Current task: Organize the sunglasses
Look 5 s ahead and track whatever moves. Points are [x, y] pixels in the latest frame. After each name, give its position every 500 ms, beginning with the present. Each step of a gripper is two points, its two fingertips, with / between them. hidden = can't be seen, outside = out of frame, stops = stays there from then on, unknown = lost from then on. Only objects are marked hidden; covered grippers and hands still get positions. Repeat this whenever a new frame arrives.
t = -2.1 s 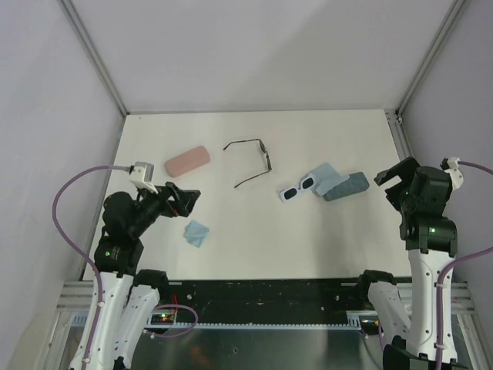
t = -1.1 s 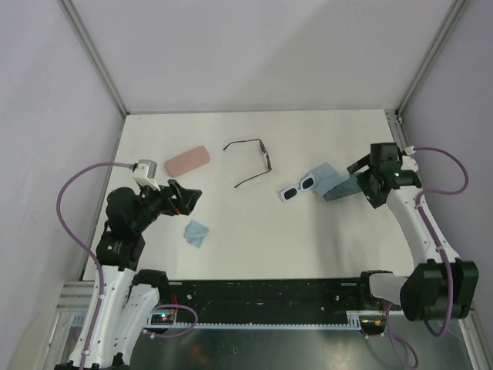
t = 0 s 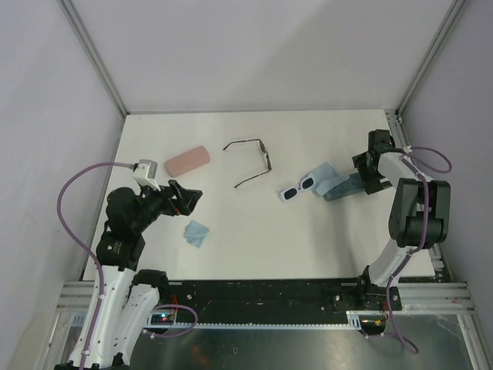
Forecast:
blue-grey glasses case: [346, 187] [345, 186] [354, 177] [336, 186] [315, 194] [308, 196] [307, 196] [307, 196] [307, 196] [296, 189] [283, 178]
robot's left gripper: [179, 188]/[201, 191] [179, 188]/[201, 191] [179, 188]/[201, 191] [200, 192]/[220, 198] [263, 195]/[284, 209] [290, 193]/[313, 209] [286, 192]/[309, 207] [286, 193]/[308, 207] [289, 196]/[306, 207] [276, 198]/[293, 204] [277, 180]/[285, 179]
robot's right gripper: [358, 168]/[367, 189] [356, 173]/[363, 188] [369, 160]/[378, 175] [348, 163]/[364, 175] [315, 170]/[331, 179] [309, 173]/[325, 183] [305, 174]/[320, 185] [304, 174]/[319, 185] [304, 175]/[319, 187] [324, 165]/[341, 184] [317, 166]/[328, 173]

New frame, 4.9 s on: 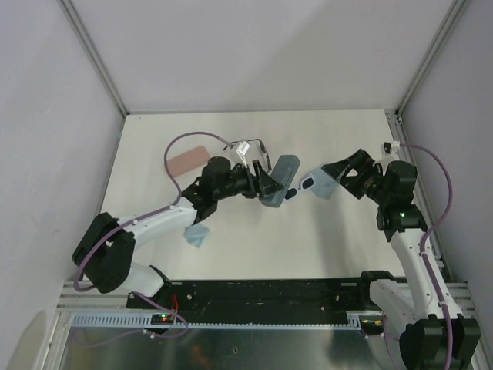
blue-grey glasses case: [280, 180] [290, 169] [291, 171] [292, 172] [288, 179] [285, 186] [279, 189] [273, 181] [279, 172] [282, 171] [285, 174]
robot's left gripper: [271, 186]/[283, 186] [284, 176]/[284, 174] [287, 179]/[284, 177] [287, 181]/[284, 180] [276, 179]/[283, 179] [267, 189]/[281, 191] [265, 188]/[279, 190] [254, 183]/[265, 182] [262, 174]/[267, 171] [264, 172]/[267, 170] [252, 168]/[259, 167]
robot's right gripper: [324, 166]/[338, 178] [298, 175]/[300, 168] [294, 176]/[292, 166] [293, 175]/[292, 169] [291, 176]/[296, 178] [289, 185]/[299, 191] [290, 185]/[301, 191] [301, 178]/[315, 185] [290, 179]/[295, 178] [287, 176]/[288, 174] [287, 176]/[288, 176]

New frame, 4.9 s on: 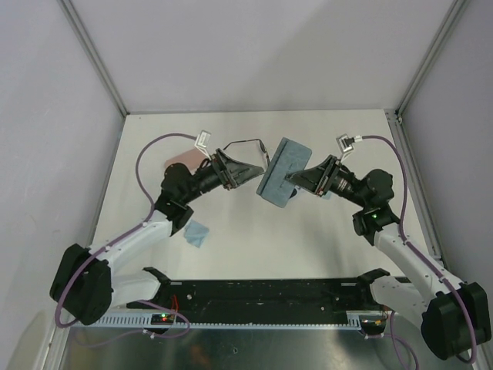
blue-grey glasses case: [284, 172] [286, 193] [271, 204] [252, 206] [246, 205] stops
light blue cleaning cloth: [322, 180] [322, 180] [322, 180] [322, 180] [322, 180] [322, 180] [322, 180] [321, 180] [324, 180] [313, 185] [296, 199]
robot's left gripper: [256, 169]/[262, 167] [225, 171]/[242, 170] [221, 177]/[239, 175] [224, 181]/[242, 179] [225, 184]/[243, 184] [228, 189]/[245, 190] [228, 192]/[245, 193] [228, 193]/[245, 195] [229, 194]/[246, 196] [236, 199]/[253, 202] [241, 200]/[258, 204]
robot's right gripper: [287, 175]/[287, 175] [286, 192]/[288, 193] [269, 201]/[272, 202] [251, 192]/[267, 199] [308, 178]/[319, 184] [338, 186]/[344, 190] [338, 191]/[341, 194] [335, 182]/[339, 186] [338, 176]/[338, 176] [342, 163]/[342, 163] [304, 180]/[312, 181]

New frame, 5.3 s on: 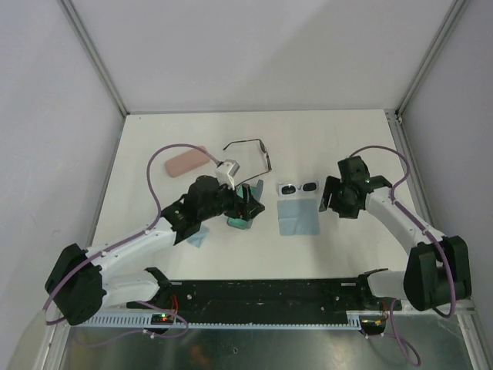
light blue cleaning cloth: [299, 217] [299, 217] [299, 217] [304, 221] [307, 224] stops
robot's left gripper: [245, 201]/[263, 206] [264, 200]/[280, 207] [267, 202]/[283, 209] [272, 199]/[288, 206] [281, 203]/[295, 209] [281, 202]/[293, 206] [284, 202]/[292, 205] [287, 204]/[291, 206] stops
robot's right gripper: [321, 209]/[339, 215] [316, 216]/[326, 217] [317, 226]/[321, 226] [324, 235]/[325, 235] [327, 223]/[334, 225] [323, 209]/[328, 210] [325, 205]/[325, 205] [325, 205]/[325, 205] [324, 206]/[324, 206] [324, 204]/[324, 204] [324, 203]/[329, 204]

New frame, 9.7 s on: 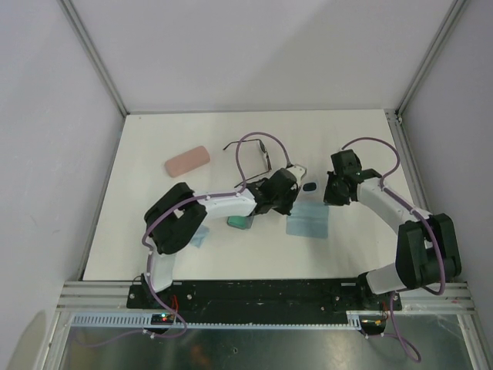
light blue cleaning cloth: [307, 220] [307, 223] [307, 226] [307, 229] [307, 230] [307, 230] [307, 229] [307, 227] stops
robot's left gripper: [291, 207]/[291, 207] [292, 212]/[292, 212] [290, 217]/[290, 217] [288, 223]/[291, 226] [287, 224]/[293, 228] [286, 217]/[291, 219] [287, 219]/[291, 221] [289, 217]/[290, 217] stops
robot's right gripper: [327, 203]/[327, 203] [327, 210]/[327, 210] [327, 216]/[327, 216] [326, 226]/[329, 227] [323, 221]/[329, 223] [323, 221]/[329, 223] [323, 222]/[323, 222] [324, 220]/[324, 220] [325, 218]/[328, 218] [328, 219]/[328, 219] [329, 212]/[329, 212]

